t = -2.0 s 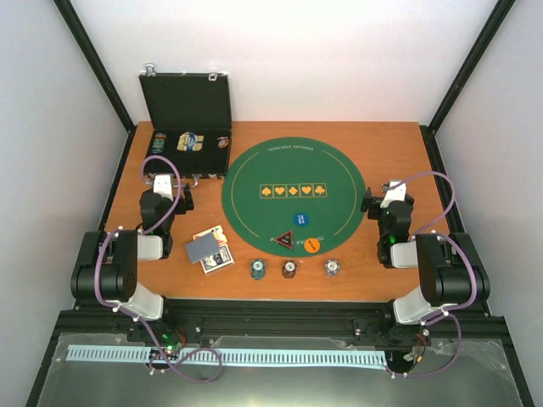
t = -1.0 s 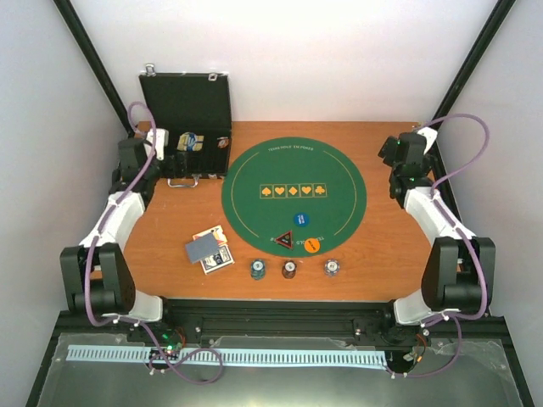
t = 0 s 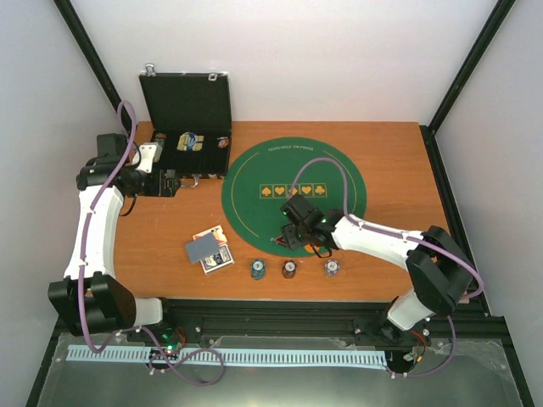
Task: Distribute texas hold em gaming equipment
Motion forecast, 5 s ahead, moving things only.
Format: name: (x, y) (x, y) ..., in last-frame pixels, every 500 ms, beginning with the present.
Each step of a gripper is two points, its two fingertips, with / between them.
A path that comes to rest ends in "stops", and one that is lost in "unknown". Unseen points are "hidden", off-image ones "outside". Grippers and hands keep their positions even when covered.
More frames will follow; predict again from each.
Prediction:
black and red triangular button: (285, 240) hidden hidden hidden hidden (249, 201) stops
robot's left gripper: (149, 183)/(179, 183) (148, 183)/(179, 184) (149, 181)/(180, 182) (150, 182)/(180, 183) (152, 182)/(182, 184) (155, 183)/(184, 183) (159, 182)/(187, 183) (160, 183)/(187, 185) (160, 184)/(188, 186) (162, 184)/(189, 186) (164, 187)/(191, 189)
robot's right gripper: (286, 236)/(304, 230) (286, 249)/(301, 243) (282, 244)/(292, 240) (263, 225)/(272, 220) (247, 208)/(257, 202) (280, 211)/(297, 204) (299, 232)/(314, 227) (299, 218)/(306, 217) (297, 187)/(302, 186) (295, 165)/(300, 164) (292, 199)/(310, 195)

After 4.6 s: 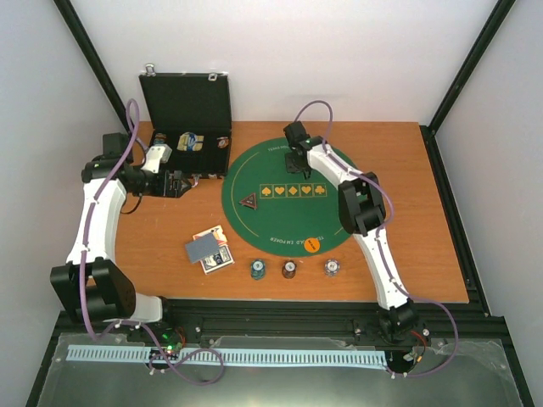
robot's right gripper: (295, 168)/(301, 167) (290, 221)/(309, 215) (302, 251)/(317, 245) (307, 247)/(321, 242) (318, 235)/(332, 232) (284, 228)/(307, 220) (246, 264)/(270, 248) (248, 270)/(267, 256) (249, 270)/(263, 260) (251, 268)/(261, 261) (244, 255)/(255, 247)

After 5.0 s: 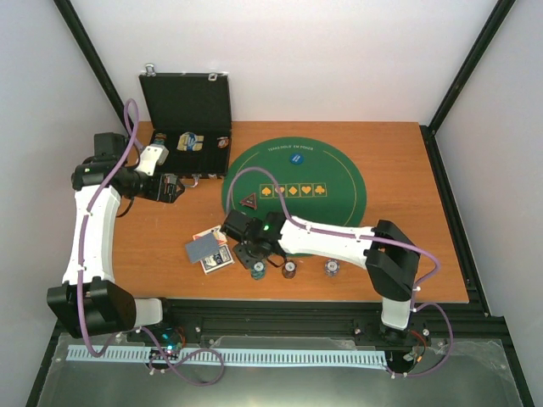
black and red triangular button: (249, 201) hidden hidden hidden (249, 201) (249, 201) (249, 200) hidden hidden (243, 192) (243, 192)
robot's right gripper: (244, 255)/(255, 248) (249, 220)/(259, 215) (244, 218)/(254, 213) (241, 217)/(257, 209) (246, 195)/(261, 190) (243, 202)/(257, 198) (249, 206)/(262, 201) (246, 200)/(253, 197) (242, 198)/(257, 192) (239, 222)/(264, 208) (244, 269)/(267, 253)

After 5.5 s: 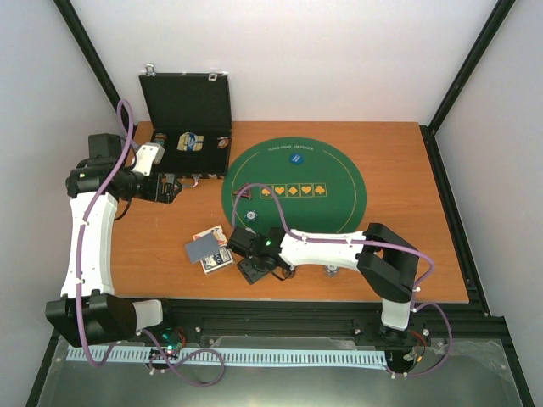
robot's right gripper: (247, 272)/(265, 260) (251, 272)/(262, 264) (251, 272)/(263, 263) (250, 271)/(263, 263) (251, 270)/(262, 263) (254, 268)/(264, 261) (280, 190)/(292, 186) (295, 172)/(306, 171) (287, 173)/(297, 172) (280, 172)/(299, 170) (248, 235)/(270, 222)

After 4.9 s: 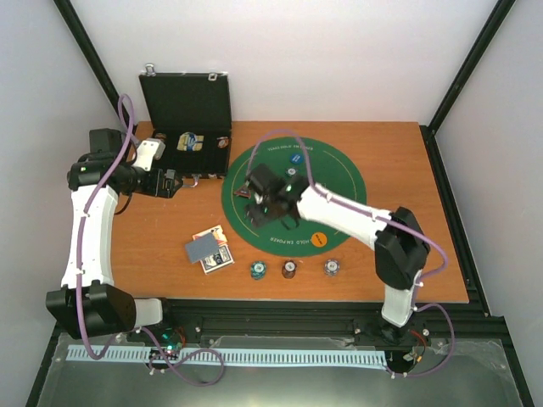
blue-green poker chip: (259, 268) hidden hidden hidden hidden hidden hidden hidden (307, 226) hidden (307, 226)
robot's right gripper: (252, 216)/(274, 205) (246, 268)/(266, 252) (249, 273)/(262, 263) (252, 272)/(261, 264) (261, 249)/(272, 242) (299, 229)/(310, 226) (301, 229)/(312, 226) (299, 227)/(317, 221) (281, 226)/(303, 216) (277, 267)/(299, 254) (280, 272)/(298, 262)

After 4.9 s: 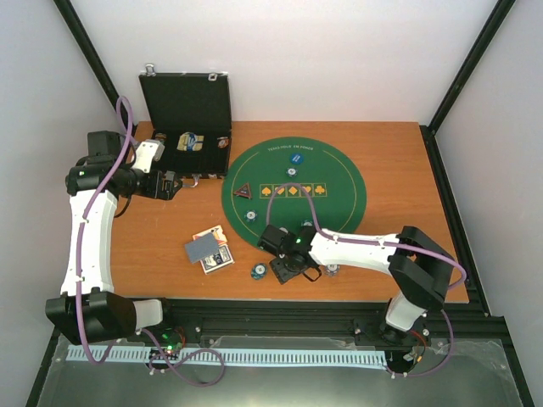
robot's right gripper: (280, 272)/(299, 261) (282, 271)/(294, 263) (283, 269)/(294, 263) (271, 240)/(282, 233) (257, 199)/(267, 194) (257, 205)/(267, 201) (255, 207)/(265, 203) (249, 202)/(264, 196) (267, 210)/(286, 201) (282, 268)/(303, 256) (276, 270)/(296, 259)

